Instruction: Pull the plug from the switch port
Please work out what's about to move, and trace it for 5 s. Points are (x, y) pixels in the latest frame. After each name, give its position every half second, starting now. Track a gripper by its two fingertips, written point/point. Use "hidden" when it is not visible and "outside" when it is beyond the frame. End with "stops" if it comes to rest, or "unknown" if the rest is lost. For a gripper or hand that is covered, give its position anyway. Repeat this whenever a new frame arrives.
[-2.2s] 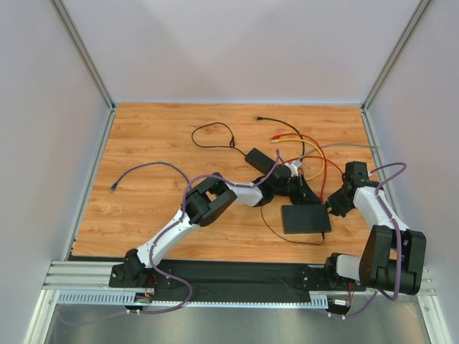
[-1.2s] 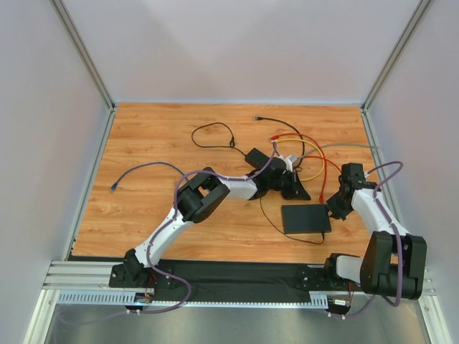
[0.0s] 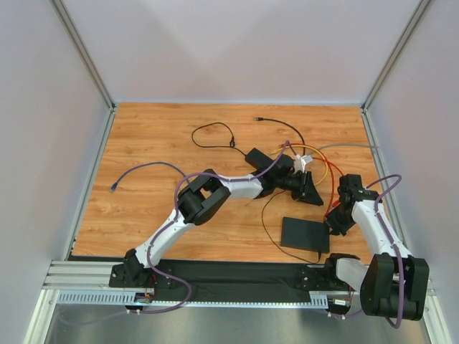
red ethernet cable: (327, 162) (327, 162) (327, 162) (327, 162) (327, 162) (326, 159) (321, 152) (315, 138) stops
robot's left gripper: (321, 205)/(323, 204) (320, 217)/(324, 216) (322, 219)/(327, 218) (323, 221)/(328, 220) (325, 222)/(326, 221) (325, 217)/(325, 217) (327, 203)/(327, 203) (305, 185)/(307, 185) (290, 185)/(293, 185) (276, 225)/(279, 226) (279, 233)/(282, 234)
robot's right gripper: (328, 231)/(330, 233) (327, 231)/(329, 233) (327, 231)/(329, 233) (328, 231)/(329, 233) (328, 231)/(329, 233) (327, 231)/(329, 233) (327, 231)/(329, 233) (327, 228)/(330, 231) (325, 222)/(330, 228) (318, 221)/(326, 230) (314, 221)/(321, 230)

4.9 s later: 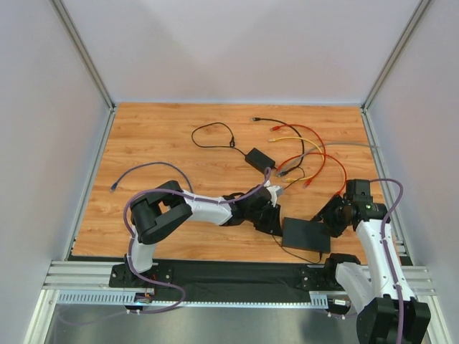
black network switch: (306, 235) (308, 235) (308, 235) (313, 232) (320, 226) (327, 226) stops
thin black power cord with plug: (270, 206) (271, 206) (270, 206) (273, 204) (279, 200) (274, 198) (259, 201) (256, 195) stops
robot's left gripper: (279, 234)/(282, 234) (279, 238)/(283, 239) (283, 256)/(287, 257) (293, 249)/(296, 250) (291, 222)/(295, 223) (302, 215)/(306, 216) (298, 218)/(301, 221) (317, 237)/(319, 243) (313, 239)/(315, 246) (316, 238)/(319, 244) (319, 239)/(322, 244)
robot's right gripper: (312, 220)/(320, 229) (320, 224)/(329, 234) (324, 224)/(334, 235) (324, 222)/(333, 232) (319, 222)/(327, 233) (314, 216)/(322, 226) (325, 210)/(334, 220) (327, 212)/(335, 223) (331, 213)/(338, 224) stops

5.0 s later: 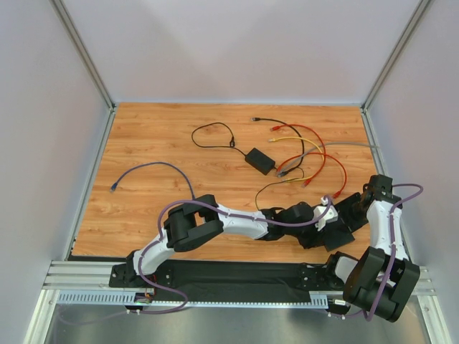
black network switch: (330, 226) (330, 226) (330, 225) (330, 220) (329, 216) (330, 216) (335, 217) (340, 218) stops
thin black power cord with plug: (256, 196) (256, 195) (255, 194) (253, 192) (252, 191) (252, 191) (251, 190) (248, 187) (246, 181) (248, 178) (250, 189)
robot's left gripper: (319, 239)/(322, 244) (318, 244)/(320, 247) (318, 245)/(318, 245) (313, 236)/(313, 236) (312, 234)/(312, 234) (313, 234)/(313, 234) (312, 233)/(312, 233) (304, 231)/(304, 231) (295, 200)/(295, 200) (287, 166)/(289, 168) (277, 183)/(281, 186)
robot's right gripper: (329, 215)/(336, 227) (329, 215)/(336, 227) (335, 215)/(343, 227) (336, 219)/(338, 223) (321, 221)/(321, 221) (315, 224)/(315, 224) (320, 226)/(320, 226) (325, 226)/(325, 226) (328, 209)/(328, 209) (347, 204)/(348, 205) (363, 213)/(364, 213)

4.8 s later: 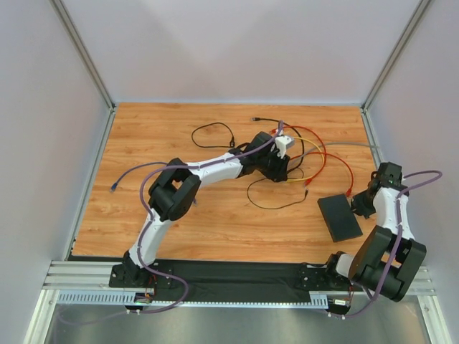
black network switch: (340, 218) (340, 218) (334, 217) (311, 214) (302, 213) stops
robot's left gripper: (281, 175)/(287, 179) (310, 206)/(312, 208) (312, 214)/(313, 216) (291, 202)/(292, 203) (289, 198)/(290, 199) (292, 196)/(293, 197) (307, 198)/(308, 199) (311, 198)/(313, 200) (296, 182)/(300, 188) (227, 210)/(239, 217) (188, 220)/(203, 220)
robot's right gripper: (355, 210)/(355, 211) (369, 221)/(370, 222) (357, 224)/(358, 225) (322, 214)/(323, 215) (329, 211)/(330, 212) (321, 223)/(322, 224) (309, 230)/(310, 232) (308, 231)/(309, 232) (312, 217)/(315, 220) (298, 205)/(318, 219) (287, 204)/(308, 214)

